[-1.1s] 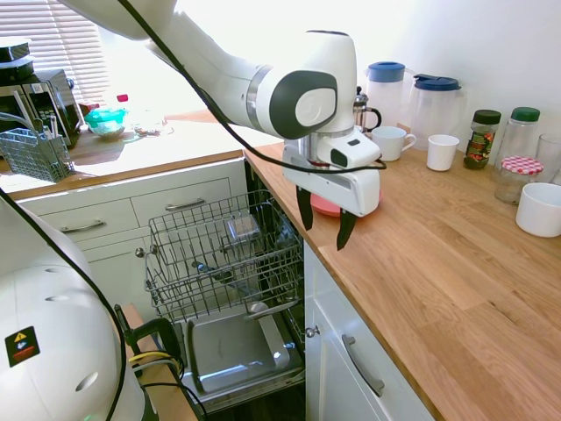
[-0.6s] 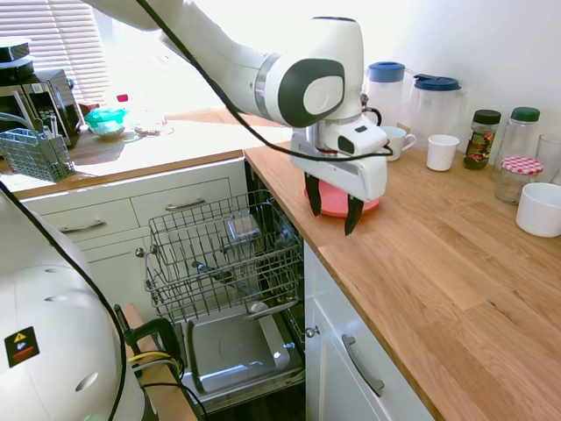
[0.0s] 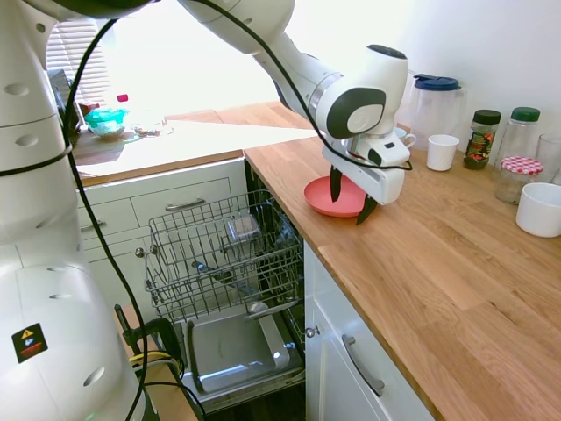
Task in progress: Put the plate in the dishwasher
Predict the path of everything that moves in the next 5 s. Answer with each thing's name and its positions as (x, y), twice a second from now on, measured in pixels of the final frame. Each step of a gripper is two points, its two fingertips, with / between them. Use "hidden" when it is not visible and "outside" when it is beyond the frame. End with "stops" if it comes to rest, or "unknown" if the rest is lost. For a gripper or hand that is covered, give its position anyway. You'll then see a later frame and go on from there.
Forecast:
red plate: (341, 196) (341, 196) (341, 193) (341, 187) (340, 181) (318, 152) (256, 151) (212, 184) (194, 219) (202, 234) (204, 238)
robot gripper: (334, 202)/(358, 224) (341, 200)/(360, 222) (348, 196)/(362, 215) (356, 187)/(365, 201) (363, 179)/(367, 188) (344, 141)/(347, 146) (273, 130)/(277, 133) (218, 157)/(217, 160) (194, 189)/(191, 192) (201, 204)/(197, 208) (202, 209)/(198, 211)

